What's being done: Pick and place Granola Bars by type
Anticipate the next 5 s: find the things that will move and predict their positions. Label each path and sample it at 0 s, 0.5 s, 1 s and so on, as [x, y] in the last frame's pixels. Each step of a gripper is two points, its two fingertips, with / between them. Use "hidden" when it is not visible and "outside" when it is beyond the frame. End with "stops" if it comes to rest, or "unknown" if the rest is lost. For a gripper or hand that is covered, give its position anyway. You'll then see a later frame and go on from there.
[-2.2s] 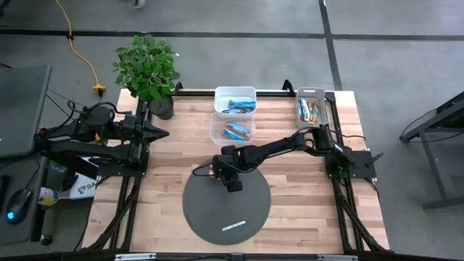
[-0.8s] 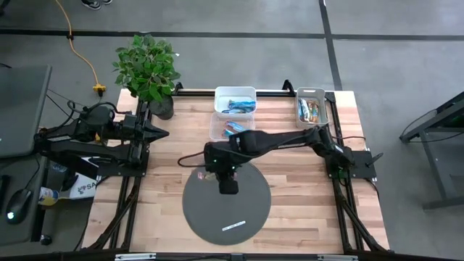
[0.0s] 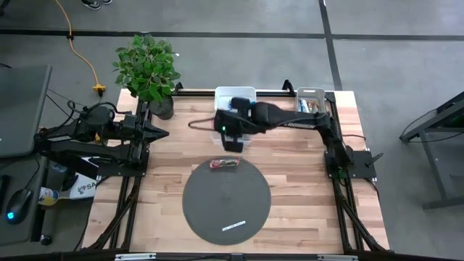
pink and red granola bar: hidden [232, 99] [233, 122] [233, 130] [233, 133] [233, 133] [233, 133] [233, 133] hidden [233, 133] [233, 133]
robot's right gripper: [229, 128]/[229, 124] [234, 105]/[235, 102] [236, 129]/[236, 127] [233, 135]/[233, 132] [233, 135]/[234, 132] [232, 131]/[233, 125] [217, 124]/[218, 116] [211, 152]/[210, 141] [211, 171]/[211, 160] [217, 173]/[217, 164] [226, 169]/[225, 160]

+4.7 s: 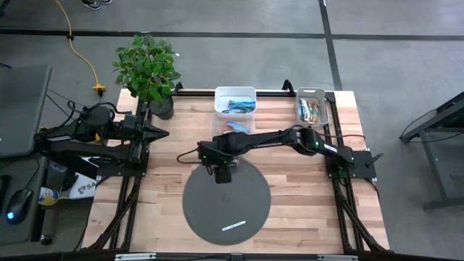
red granola bar: hidden hidden hidden hidden hidden [225, 170] hidden hidden hidden [212, 150] [220, 130]
robot's right gripper: [218, 169]/[217, 159] [227, 170]/[227, 161] [228, 170]/[228, 161] [229, 169]/[228, 164] [225, 167]/[225, 163] [229, 172]/[229, 165] [230, 171]/[230, 165] [230, 169]/[230, 166] [229, 169]/[229, 167] [219, 161]/[219, 159] [217, 139]/[217, 137]

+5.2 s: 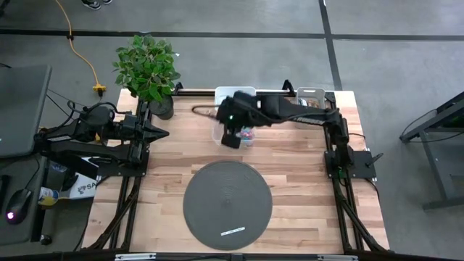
red granola bar: [225, 117] [231, 96] hidden hidden hidden [239, 134] [239, 138] stops
robot's right gripper: [224, 124]/[224, 122] [234, 101]/[235, 99] [233, 109]/[233, 107] [233, 122]/[233, 121] [245, 134]/[245, 132] [245, 137]/[245, 134] [243, 138]/[244, 131] [242, 131]/[242, 126] [243, 140]/[243, 140] [253, 134]/[253, 134] [285, 136]/[285, 136]

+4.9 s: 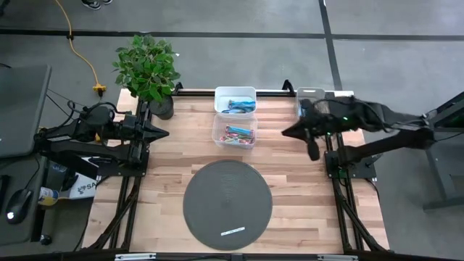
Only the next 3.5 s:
robot's right gripper: [279, 134]/[279, 134] [301, 143]/[301, 143] [307, 145]/[307, 145] [308, 145]/[308, 145] [308, 142]/[308, 142] [308, 141]/[308, 141] [307, 139]/[307, 139] [307, 136]/[307, 136]

